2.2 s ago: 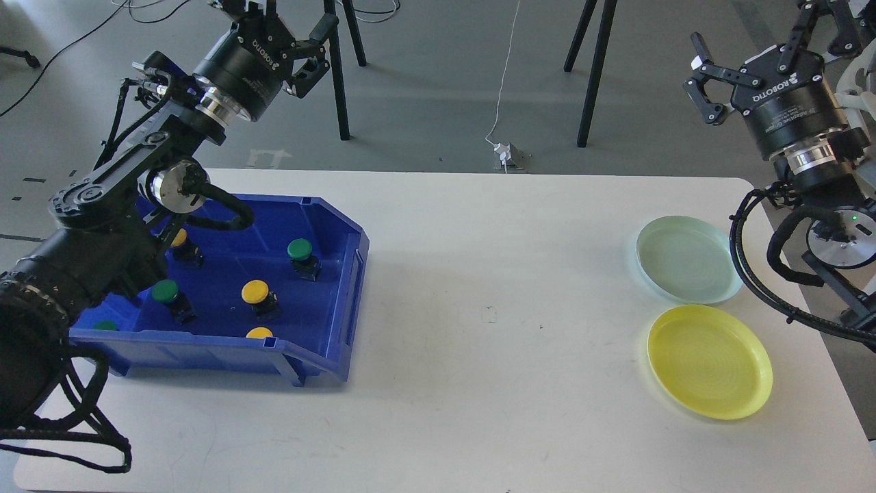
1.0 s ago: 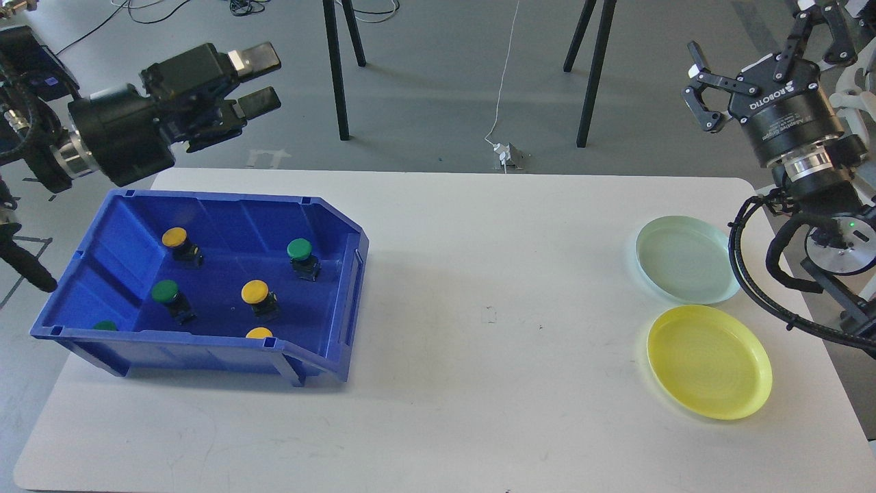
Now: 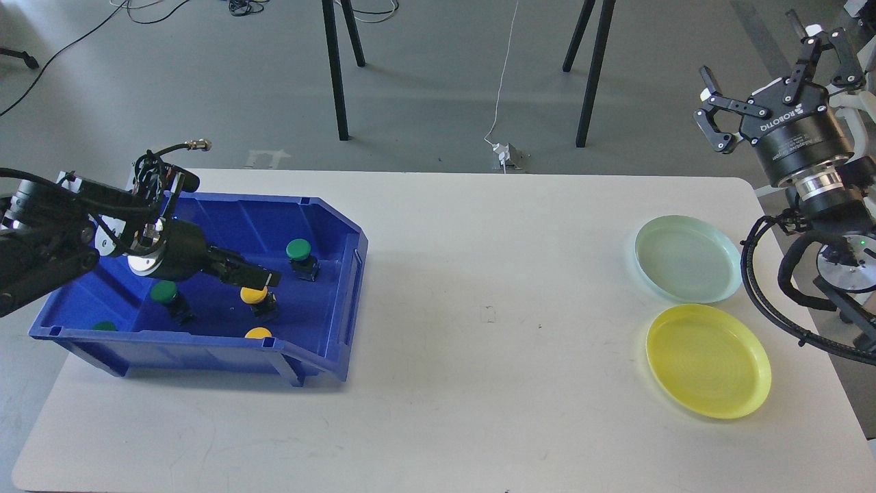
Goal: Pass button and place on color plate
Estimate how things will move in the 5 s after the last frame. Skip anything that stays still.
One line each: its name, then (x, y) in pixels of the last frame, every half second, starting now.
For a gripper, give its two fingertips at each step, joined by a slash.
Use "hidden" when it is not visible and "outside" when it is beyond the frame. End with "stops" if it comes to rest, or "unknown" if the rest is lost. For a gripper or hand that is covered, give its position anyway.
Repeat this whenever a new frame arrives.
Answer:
yellow push button: (259, 297) (260, 297) (261, 297) (261, 297) (263, 296) (260, 285) (246, 231) (356, 184) (504, 172) (512, 183) (512, 183)
robot's left gripper: (268, 279)/(228, 263) (263, 295)/(223, 280) (268, 299)/(230, 286) (267, 300)/(242, 290) (264, 298)/(251, 293) (260, 290)/(255, 288) (224, 227)/(219, 226) (361, 165)/(359, 167) (491, 171)/(488, 174) stops
robot's right gripper: (789, 15)/(708, 66) (790, 19)/(710, 69) (789, 25)/(709, 74) (788, 30)/(710, 79) (787, 35)/(709, 83) (787, 40)/(710, 87) (834, 25)/(749, 71) (843, 67)/(760, 117) (685, 169)/(630, 223) (565, 184)/(524, 242) (552, 177)/(511, 237)

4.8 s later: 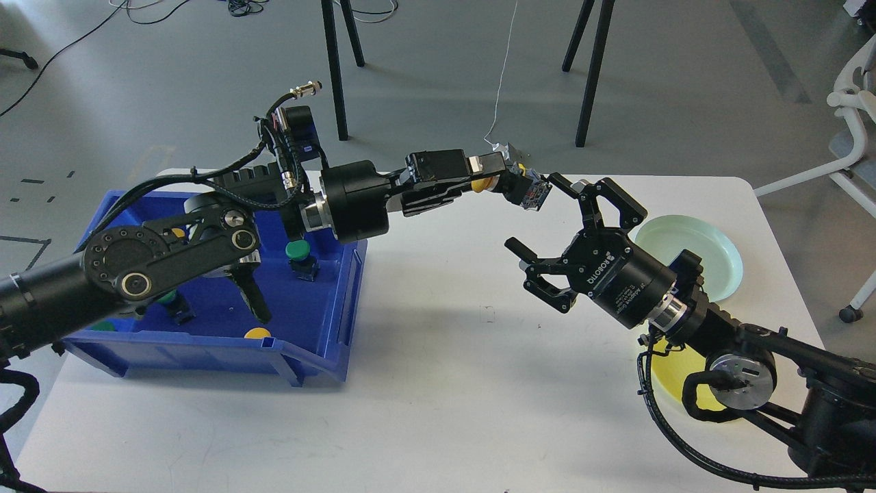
yellow push button: (512, 183) (512, 183) (512, 183) (509, 181) (506, 179) (506, 179) (540, 174) (709, 270) (763, 352) (731, 345) (684, 340)
robot's left gripper: (493, 175)/(490, 178) (493, 175)/(490, 178) (493, 175)/(490, 178) (491, 173)/(489, 176) (490, 171)/(488, 175) (491, 164)/(479, 181) (489, 158)/(475, 181) (487, 155)/(473, 179) (487, 155)/(473, 179) (487, 154)/(472, 179) (471, 142)/(458, 169)
robot's right gripper: (550, 178)/(510, 238) (547, 167)/(505, 227) (533, 160)/(499, 209) (526, 169)/(506, 198) (518, 175)/(514, 181) (517, 176)/(516, 176) (549, 173)/(549, 174) (754, 293)/(754, 294) (777, 347)/(772, 361) (763, 338)/(754, 364) (768, 316)/(752, 355)

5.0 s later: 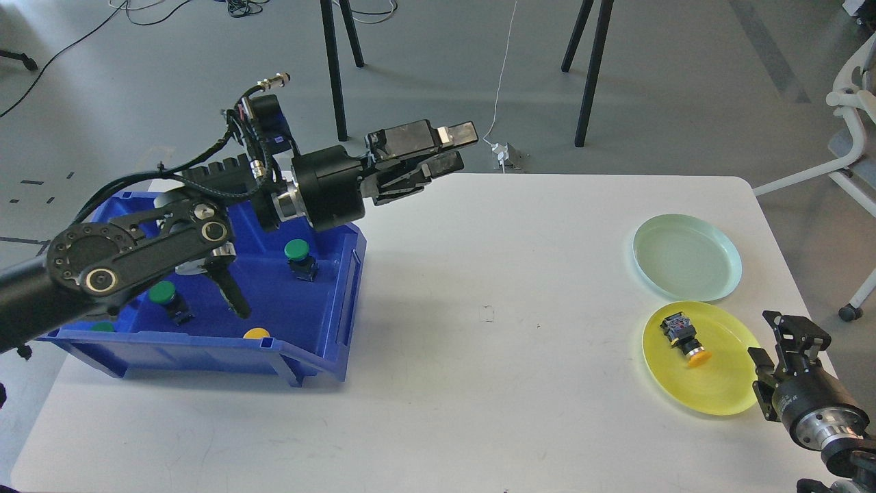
green push button: (171, 300) (171, 300) (171, 300) (171, 300) (174, 301) (179, 304) (199, 256) (402, 205) (501, 185) stops
robot's left gripper: (475, 143)/(462, 171) (275, 196)/(247, 194) (163, 265)/(124, 251) (183, 293)/(146, 279) (184, 299)/(150, 288) (175, 296)/(167, 294) (191, 249)/(184, 247) (364, 191)/(359, 190) (484, 173)/(480, 177) stops
robot's right gripper: (767, 319)/(751, 357) (814, 179)/(756, 225) (820, 157)/(751, 200) (819, 166)/(751, 209) (818, 169)/(750, 211) (818, 172)/(751, 214) (819, 175)/(752, 217) (773, 180)/(715, 226) (653, 196)/(607, 248) (580, 162)/(536, 216) (540, 166)/(500, 220)

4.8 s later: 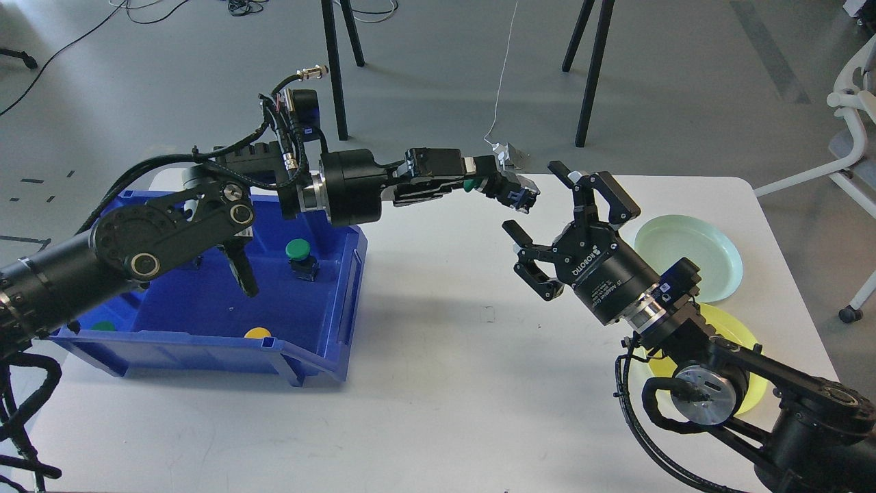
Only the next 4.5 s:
green push button: (502, 185) (502, 185) (502, 185) (538, 194) (626, 217) (703, 245) (713, 250) (689, 265) (666, 268) (661, 268)
robot's left gripper: (484, 175)/(480, 179) (485, 175)/(480, 178) (485, 174)/(480, 178) (490, 163)/(470, 186) (486, 145)/(468, 175) (485, 146)/(468, 175) (486, 146)/(468, 176) (486, 146)/(469, 175) (432, 53)/(434, 107) (245, 25)/(283, 87)
robot's right gripper: (553, 164)/(510, 219) (522, 160)/(492, 202) (503, 178)/(503, 178) (514, 172)/(514, 172) (654, 181)/(654, 181) (737, 249)/(737, 250) (729, 250)/(727, 255) (733, 227)/(709, 271) (710, 153)/(674, 200) (706, 43)/(652, 107)

